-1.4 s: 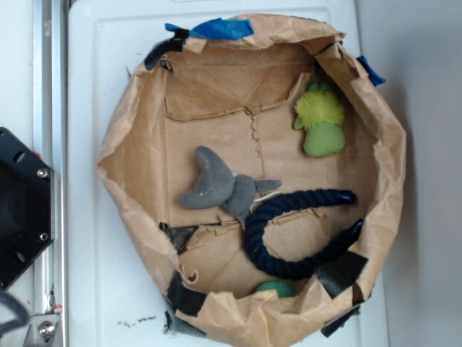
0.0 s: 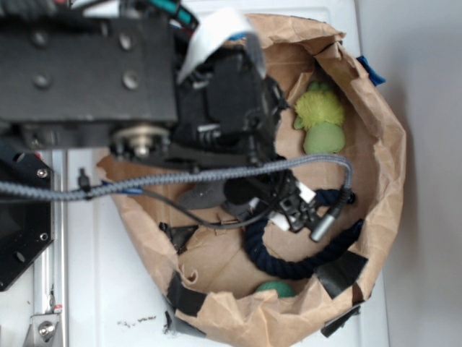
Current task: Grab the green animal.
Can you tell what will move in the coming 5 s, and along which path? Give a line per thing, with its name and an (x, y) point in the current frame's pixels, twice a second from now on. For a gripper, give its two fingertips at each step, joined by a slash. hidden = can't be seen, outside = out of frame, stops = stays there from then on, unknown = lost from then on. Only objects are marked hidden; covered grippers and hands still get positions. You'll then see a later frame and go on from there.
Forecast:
green plush animal: (320, 120) (320, 120) hidden hidden hidden hidden (320, 120) (320, 118) (320, 115) (320, 112) (304, 109)
robot's right gripper: (229, 166)/(287, 223) (242, 166)/(302, 209) (273, 164)/(334, 198) (300, 154)/(364, 183) (300, 154)/(364, 183) (277, 148)/(333, 182) (288, 138)/(343, 172) (306, 131)/(360, 162) (314, 135)/(359, 166) (316, 140)/(350, 165) (311, 143)/(344, 169)

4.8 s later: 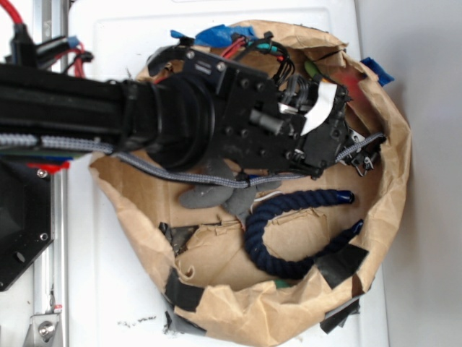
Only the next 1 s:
green plush animal: (320, 110) (279, 108) (239, 106)
robot's right gripper: (314, 141)/(349, 166) (268, 160)/(296, 193) (202, 138)/(222, 188)

